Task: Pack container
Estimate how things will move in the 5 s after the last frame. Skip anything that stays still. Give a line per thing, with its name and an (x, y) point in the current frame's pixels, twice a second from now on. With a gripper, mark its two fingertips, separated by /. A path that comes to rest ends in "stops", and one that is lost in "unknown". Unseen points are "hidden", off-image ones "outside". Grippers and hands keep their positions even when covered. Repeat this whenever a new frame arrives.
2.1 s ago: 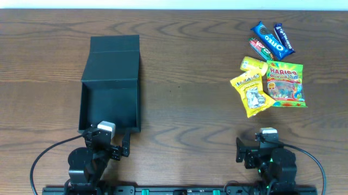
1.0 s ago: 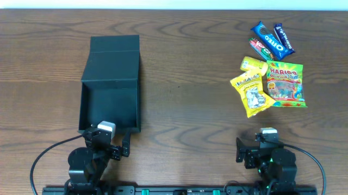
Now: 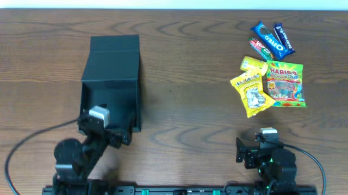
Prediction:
dark green box with open lid: (111, 84) (111, 84) (111, 84) (116, 82) (125, 78) (139, 78) (157, 80) (175, 82) stops
robot's left gripper: (107, 103)/(133, 113) (116, 97)/(139, 99) (127, 111)/(147, 111) (126, 115)/(147, 118) (139, 114)/(139, 114) (173, 108)/(173, 108) (198, 114)/(199, 114) (195, 117)/(209, 117) (142, 101)/(159, 103) (138, 103)/(152, 105) (145, 107)/(145, 107)

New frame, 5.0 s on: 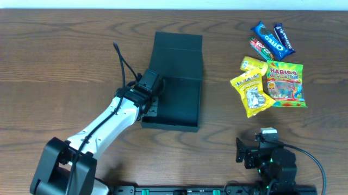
robot's left gripper: (144, 106)/(145, 106) (148, 110)/(149, 110) (143, 115)/(158, 114) (129, 109)/(156, 108) (123, 121)/(150, 120) (125, 121)/(152, 121) (129, 122)/(155, 122) stops
robot's right gripper: (237, 139)/(265, 137) (237, 139)/(265, 137) (237, 139)/(265, 137) (237, 139)/(265, 137) (237, 130)/(265, 128) (231, 119)/(245, 117) (229, 85)/(250, 81) (255, 32)/(286, 33) (261, 33)/(288, 26) (272, 30)/(298, 24) (266, 42)/(289, 35)

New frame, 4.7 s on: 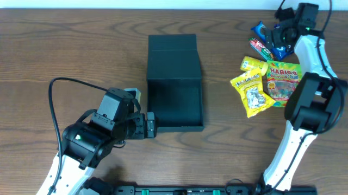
blue Oreo pack: (271, 41) (271, 40) (271, 40) (272, 40) (273, 40) (268, 22) (240, 39) (207, 66) (174, 93) (163, 104) (160, 103)
robot's left gripper: (131, 122)/(157, 122) (131, 122)/(158, 121) (132, 121)/(158, 121) (132, 119)/(159, 119) (132, 119)/(159, 119) (132, 119)/(159, 119) (128, 118)/(155, 117) (108, 122)/(138, 125) (106, 125)/(136, 128) stops
robot's right gripper: (267, 38)/(291, 32) (268, 42)/(287, 37) (267, 43)/(283, 38) (268, 46)/(280, 42) (271, 45)/(279, 44) (264, 29)/(272, 27) (231, 41)/(240, 39) (215, 73)/(224, 72) (169, 100)/(178, 100) (159, 108)/(168, 111) (152, 109)/(166, 114)

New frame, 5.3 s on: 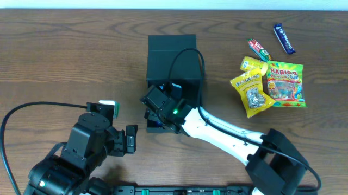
robot's left gripper: (106, 125)/(136, 128) (106, 125)/(136, 128) (106, 125)/(136, 128) (106, 125)/(136, 128) (109, 124)/(122, 124) (120, 126)/(120, 125) (131, 121)/(132, 120) (140, 116)/(141, 116) (144, 116)/(144, 115) stops
robot's right gripper: (150, 109)/(168, 114) (169, 109)/(169, 109) (166, 111)/(166, 111) (158, 109)/(158, 109) (160, 111)/(160, 111) (169, 102)/(169, 102) (172, 101)/(172, 101) (167, 106)/(167, 106) (163, 106)/(163, 106) (158, 108)/(158, 108) (159, 111)/(159, 111)

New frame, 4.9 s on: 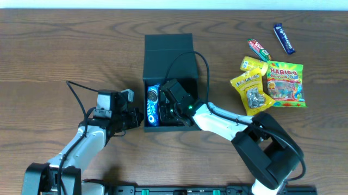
green Haribo bag: (286, 84) (286, 84) (286, 84) (286, 84) (286, 84) (286, 84) (286, 84) (284, 83) (283, 83) (282, 78) (281, 64)
robot's left gripper: (144, 116)/(144, 116) (144, 121)/(144, 121) (134, 114)/(134, 114) (130, 118)/(130, 118) stops
robot's right gripper: (158, 110)/(158, 110) (175, 90)/(175, 90) (266, 89)/(266, 89) (294, 94)/(294, 94) (315, 106)/(315, 106) (310, 103)/(315, 116) (307, 100)/(311, 113) (295, 94)/(301, 105) (295, 100)/(295, 101) (299, 99)/(299, 99) (320, 75)/(320, 75)

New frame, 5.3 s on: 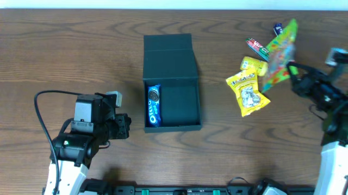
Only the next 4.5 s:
green Haribo bag: (280, 56) (216, 76) (175, 83) (160, 94) (164, 96) stops
robot's left gripper: (130, 120)/(130, 120) (130, 120)/(130, 120) (131, 120)/(132, 120) (132, 120)/(132, 120) (131, 121)/(132, 121) (131, 123)/(132, 123) (132, 117)/(132, 117) (134, 111)/(135, 111) (111, 107)/(111, 107) (107, 109)/(107, 109)
robot's right gripper: (285, 63)/(285, 63) (213, 70)/(213, 70) (170, 74)/(170, 74) (159, 88)/(159, 88) (162, 89)/(162, 89) (162, 86)/(183, 86) (166, 84)/(188, 80) (168, 85)/(187, 81) (161, 77)/(181, 70) (149, 91)/(169, 80)

